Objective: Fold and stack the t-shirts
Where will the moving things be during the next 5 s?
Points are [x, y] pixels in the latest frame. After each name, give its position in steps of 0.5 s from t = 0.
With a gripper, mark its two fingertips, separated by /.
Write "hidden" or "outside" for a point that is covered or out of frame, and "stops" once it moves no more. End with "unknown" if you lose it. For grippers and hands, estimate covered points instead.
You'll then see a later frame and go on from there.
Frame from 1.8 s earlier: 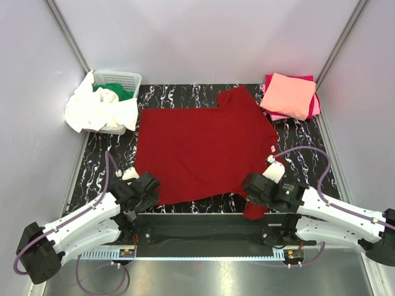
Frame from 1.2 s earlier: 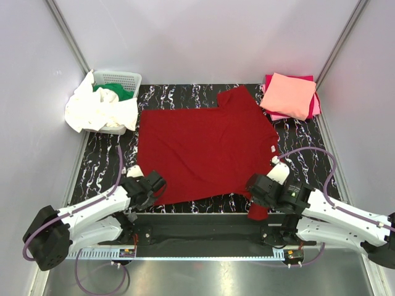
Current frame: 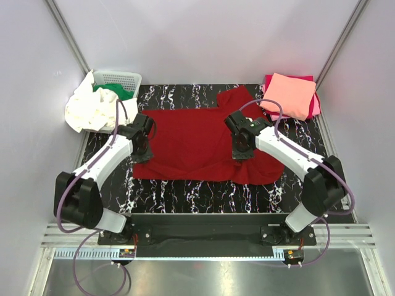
robot's left gripper: [145, 163]/[145, 163] [143, 163]/[143, 163] [146, 156]/[146, 156] [138, 158]/[149, 156] [132, 165]/[147, 160] [138, 169]/[152, 164] [135, 165]/[150, 161] stops
robot's right gripper: [239, 161]/[239, 161] [243, 151]/[243, 151] [246, 151]/[246, 151] [246, 150]/[247, 150] [243, 144]/[263, 144] [245, 169]/[261, 171] [246, 163]/[257, 164] [246, 163]/[260, 164] [253, 162]/[254, 162] [261, 141]/[261, 141] [258, 140]/[271, 138]

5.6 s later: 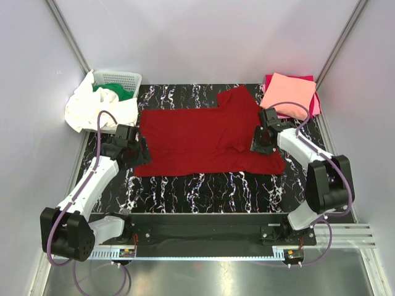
robot's left gripper: [136, 166]/[150, 162] [136, 166]/[150, 162] [136, 166]/[150, 162] [136, 166]/[151, 162] [137, 166]/[151, 162] [137, 166]/[151, 162] [136, 166]/[151, 162] [141, 174]/[155, 169] [140, 184]/[153, 175] [136, 183]/[147, 173] [141, 173]/[141, 173]
robot's right gripper: [252, 152]/[260, 154] [247, 150]/[252, 151] [243, 120]/[248, 121] [252, 133]/[259, 134] [244, 148]/[250, 149] [239, 139]/[244, 140] [226, 124]/[238, 128] [275, 144]/[289, 154] [275, 161]/[285, 172] [276, 166]/[279, 169] [278, 168]/[278, 168]

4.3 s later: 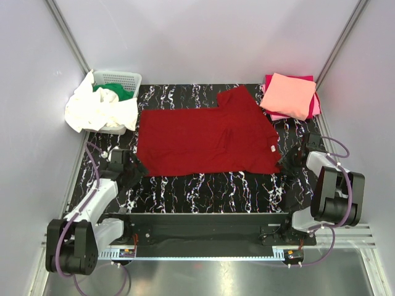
dark red t-shirt: [210, 138] [210, 138] [210, 140] [212, 145] [213, 155] [214, 158] stops
robot's left gripper: [136, 183]/[148, 173] [142, 174]/[142, 174] [137, 173]/[137, 173] [138, 176]/[138, 176] [138, 186]/[138, 185] [122, 178]/[139, 167] [121, 165]/[142, 158] [119, 164]/[139, 157] stops
robot's right gripper: [275, 165]/[280, 170] [277, 168]/[277, 168] [284, 167]/[284, 167] [288, 169]/[288, 169] [291, 174]/[292, 175] [288, 147]/[300, 165] [250, 90]/[265, 99] [239, 92]/[252, 97] [243, 99]/[253, 103] [243, 100]/[247, 102] [244, 103]/[244, 103]

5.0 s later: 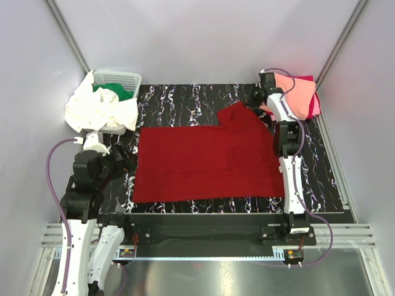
robot's left gripper: [117, 164]/[137, 157] [120, 164]/[140, 155] [135, 137]/[149, 130] [141, 128]/[152, 123] [149, 133]/[161, 129] [148, 132]/[161, 128] [143, 130]/[156, 123] [148, 130]/[156, 126] [152, 129]/[153, 129] [148, 133]/[156, 130] [151, 127]/[151, 127]
robot's right gripper: [243, 103]/[243, 103] [241, 106]/[241, 106] [253, 125]/[253, 125] [258, 140]/[258, 140] [259, 146]/[259, 146] [268, 143]/[268, 143] [268, 145]/[268, 145] [268, 144]/[268, 144] [277, 137]/[277, 137] [283, 129]/[283, 129] [282, 129]/[282, 129]

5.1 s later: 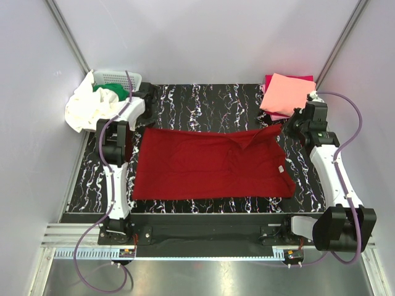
dark red t-shirt: [212, 164] [212, 166] [212, 168] [212, 170] [212, 171] [212, 171] [211, 169] [201, 158] [204, 155] [207, 155] [208, 154]
robot's left gripper: [151, 128]/[151, 128] [145, 133]/[145, 133] [142, 138]/[142, 138] [140, 145]/[140, 145] [136, 157]/[141, 156] [134, 159]/[145, 155] [151, 161]/[160, 158] [162, 173]/[171, 171] [195, 197]/[202, 194] [204, 214]/[214, 212] [180, 202]/[193, 200]
robot's right gripper: [283, 128]/[283, 128] [284, 133]/[284, 133] [283, 137]/[283, 137] [284, 143]/[284, 143] [285, 156]/[291, 161] [273, 153]/[285, 164] [250, 160]/[263, 170] [225, 124]/[236, 130] [204, 104]/[211, 112] [202, 97]/[208, 105] [214, 81]/[221, 92]

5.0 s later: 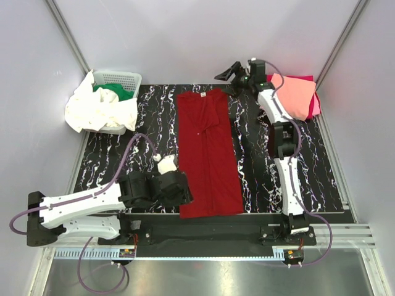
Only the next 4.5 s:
dark red t-shirt: [208, 154] [208, 154] [208, 154] [208, 154] [208, 154] [208, 154] [208, 154] [207, 155] [207, 152] [206, 143]
robot's left gripper: [179, 201]/[192, 199] [164, 204]/[178, 201] [169, 208]/[180, 206] [172, 210]/[183, 207] [179, 211]/[188, 208] [181, 212]/[188, 209] [177, 218]/[184, 215] [181, 216]/[181, 216] [183, 210]/[183, 210] [183, 184]/[183, 184]
robot's right gripper: [215, 78]/[222, 90] [237, 134]/[248, 141] [245, 196]/[252, 201] [239, 204]/[247, 210] [241, 206]/[241, 206] [241, 206]/[241, 206] [240, 205]/[240, 206] [239, 205]/[240, 205] [240, 204]/[240, 205] [233, 178]/[233, 178]

